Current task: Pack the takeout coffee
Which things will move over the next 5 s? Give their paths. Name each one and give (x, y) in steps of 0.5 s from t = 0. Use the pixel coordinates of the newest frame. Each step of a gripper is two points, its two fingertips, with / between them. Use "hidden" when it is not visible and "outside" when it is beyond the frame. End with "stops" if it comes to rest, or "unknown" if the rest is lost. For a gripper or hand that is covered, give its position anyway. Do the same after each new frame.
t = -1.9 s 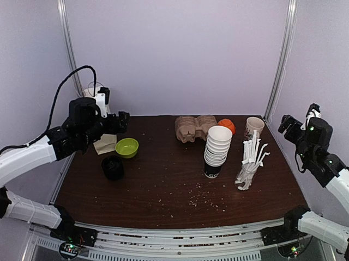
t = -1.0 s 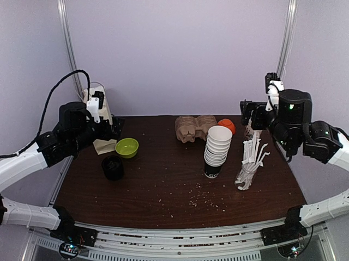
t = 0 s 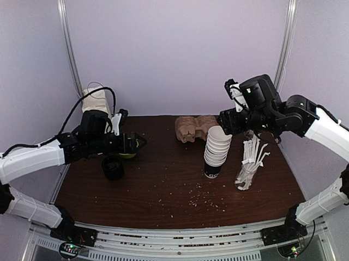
white paper cup: (219, 140) (219, 140) (219, 140) (219, 140) (219, 140) (221, 141) (221, 140) (221, 140) (222, 138) (224, 135) (227, 129)
robot's left gripper: (131, 142)/(146, 142) (153, 143)/(168, 143) (174, 141)/(188, 139) (188, 140)/(201, 138) (192, 141)/(205, 138) (196, 141)/(208, 138) (200, 138)/(212, 136) (201, 140)/(212, 137) (202, 139)/(212, 137) (201, 139)/(211, 137) (200, 143)/(210, 141)
robot's right gripper: (218, 121)/(235, 115) (212, 133)/(223, 128) (213, 134)/(222, 130) (212, 136)/(220, 132) (214, 138)/(218, 136) (215, 138)/(215, 138) (214, 138)/(214, 138) (214, 137)/(214, 137) (214, 134)/(214, 134) (215, 127)/(215, 127) (221, 120)/(221, 120)

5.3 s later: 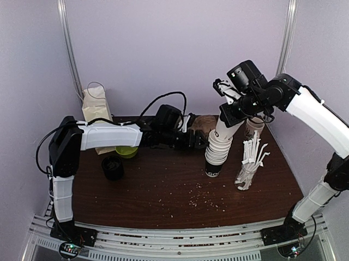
white paper cup: (228, 126) (230, 113) (210, 139) (189, 165) (182, 175) (181, 179) stops
robot's left gripper: (197, 147)/(209, 145) (189, 140)/(205, 137) (143, 133)/(162, 134) (124, 139)/(144, 140) (117, 146)/(138, 147) (116, 146)/(137, 147) (112, 148)/(133, 147) (95, 159)/(108, 153) (98, 165)/(106, 161) (102, 165)/(104, 164) (106, 163)/(106, 163)
robot's right gripper: (222, 118)/(222, 118) (228, 103)/(228, 103) (195, 128)/(195, 128) (177, 162)/(177, 162) (171, 177)/(171, 177) (168, 187)/(173, 182) (162, 175)/(177, 164) (175, 163)/(191, 153) (173, 160)/(188, 151) (173, 160)/(188, 150) (169, 159)/(184, 150)

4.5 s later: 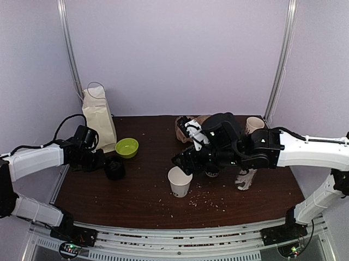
black cup lid: (113, 163) (114, 163) (116, 163) (119, 163) (122, 163) (124, 163) (125, 163) (125, 163) stops
stack of black lids: (115, 168) (115, 168) (117, 167) (120, 167) (123, 167) (125, 168) (125, 168) (125, 168) stops
robot's left gripper: (103, 165)/(104, 164) (106, 163)/(106, 163) (101, 165)/(109, 163) (104, 168)/(112, 166) (110, 167)/(115, 167) (113, 169)/(118, 169) (112, 169)/(118, 168) (112, 168)/(118, 168) (111, 168)/(118, 167) (110, 164)/(117, 163) (107, 164)/(116, 163)
robot's right gripper: (173, 160)/(188, 150) (168, 159)/(183, 150) (161, 160)/(176, 152) (148, 159)/(164, 152) (137, 157)/(153, 152) (128, 156)/(143, 154) (132, 160)/(141, 159) (131, 159)/(136, 159) (131, 162)/(134, 162) (131, 162)/(131, 162) (129, 160)/(129, 160)

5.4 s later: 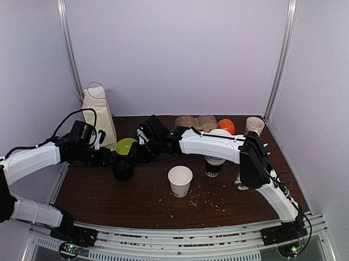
black cup lid: (122, 163) (122, 163) (122, 163) (122, 162) (121, 160) (121, 156) (121, 152) (122, 151) (129, 147) (169, 126) hidden
robot's left gripper: (106, 162)/(116, 161) (107, 162)/(116, 160) (110, 164)/(116, 163) (112, 164)/(114, 163) (112, 162)/(112, 162) (111, 157)/(111, 157) (115, 153)/(116, 153) (114, 152)/(115, 152) (104, 147)/(122, 146) (109, 137)/(125, 132) (139, 150)/(155, 147)
robot's right gripper: (128, 159)/(133, 159) (129, 152)/(135, 154) (130, 156)/(136, 157) (129, 156)/(136, 157) (129, 155)/(136, 156) (126, 149)/(138, 153) (123, 146)/(133, 152) (127, 149)/(129, 151) (130, 148)/(133, 150) (171, 124)/(175, 123) (199, 163)/(203, 159)

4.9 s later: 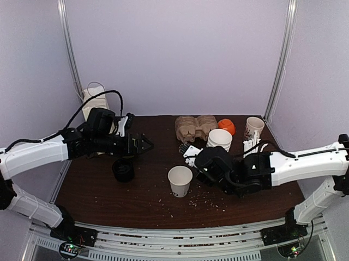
black cup lid: hidden hidden hidden (191, 168) (189, 168) (188, 166) (163, 141) (160, 157) (168, 161) (175, 166) (177, 170)
robot's left gripper: (137, 149)/(153, 146) (152, 156)/(164, 149) (169, 165)/(177, 156) (180, 168)/(185, 162) (182, 165)/(183, 163) (182, 163)/(183, 161) (157, 140)/(158, 138) (153, 157)/(155, 156) (161, 166)/(162, 166) (167, 165)/(168, 164) (171, 168)/(171, 167)
robot's right gripper: (199, 161)/(202, 156) (205, 172)/(208, 167) (199, 173)/(201, 169) (195, 175)/(197, 172) (192, 176)/(193, 172) (187, 185)/(195, 169) (176, 172)/(197, 145) (181, 166)/(199, 161) (188, 165)/(202, 169) (184, 166)/(194, 171) (181, 165)/(186, 168)

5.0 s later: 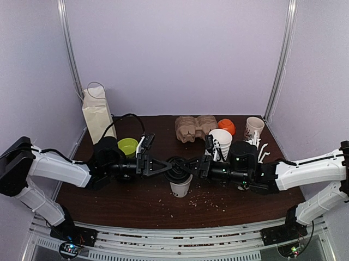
black cup lid: (177, 170) (177, 170) (178, 173) (179, 171) (179, 169) (180, 171) (181, 174) stops
robot's left gripper: (171, 168)/(171, 167) (169, 170)/(170, 168) (165, 176)/(170, 174) (157, 174)/(167, 173) (159, 173)/(171, 171) (161, 173)/(173, 172) (163, 174)/(174, 172) stops
robot's right gripper: (181, 165)/(186, 168) (182, 165)/(184, 167) (182, 168)/(184, 170) (184, 167)/(186, 168) (183, 164)/(186, 166) (183, 167)/(185, 169) (185, 169)/(187, 171) (185, 169)/(188, 172) (185, 170)/(190, 174) (187, 169)/(193, 173) (191, 168)/(197, 174)

